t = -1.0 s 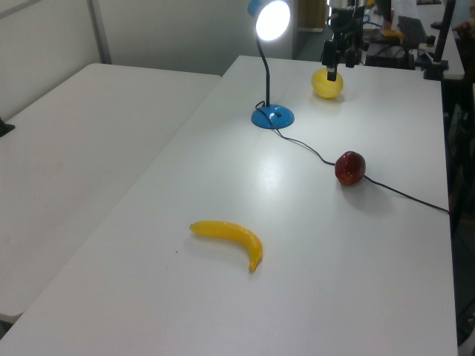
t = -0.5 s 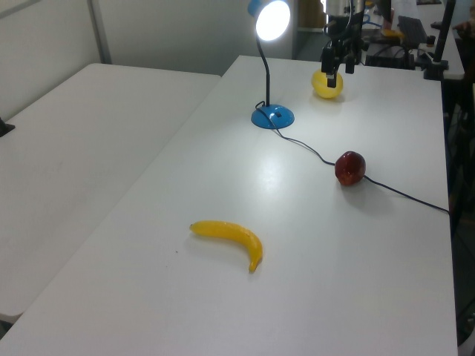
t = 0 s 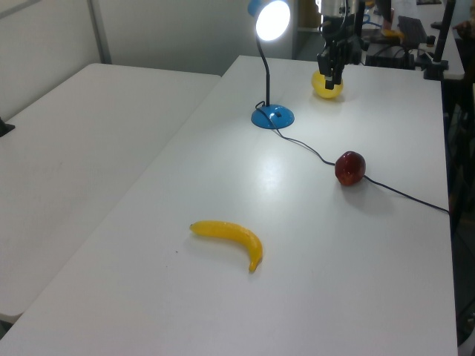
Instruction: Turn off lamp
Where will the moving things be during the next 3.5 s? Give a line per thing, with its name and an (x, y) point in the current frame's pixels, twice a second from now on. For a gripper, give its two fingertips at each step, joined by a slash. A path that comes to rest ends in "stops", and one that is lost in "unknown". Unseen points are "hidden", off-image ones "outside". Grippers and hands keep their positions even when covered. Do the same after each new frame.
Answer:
gripper: (335, 84)/(329, 89) (311, 82)/(311, 82) (287, 86)/(287, 86) (283, 91)/(283, 91) (279, 109)/(278, 109) (277, 115)/(277, 115) (277, 121)/(277, 121) (283, 118)/(283, 118)

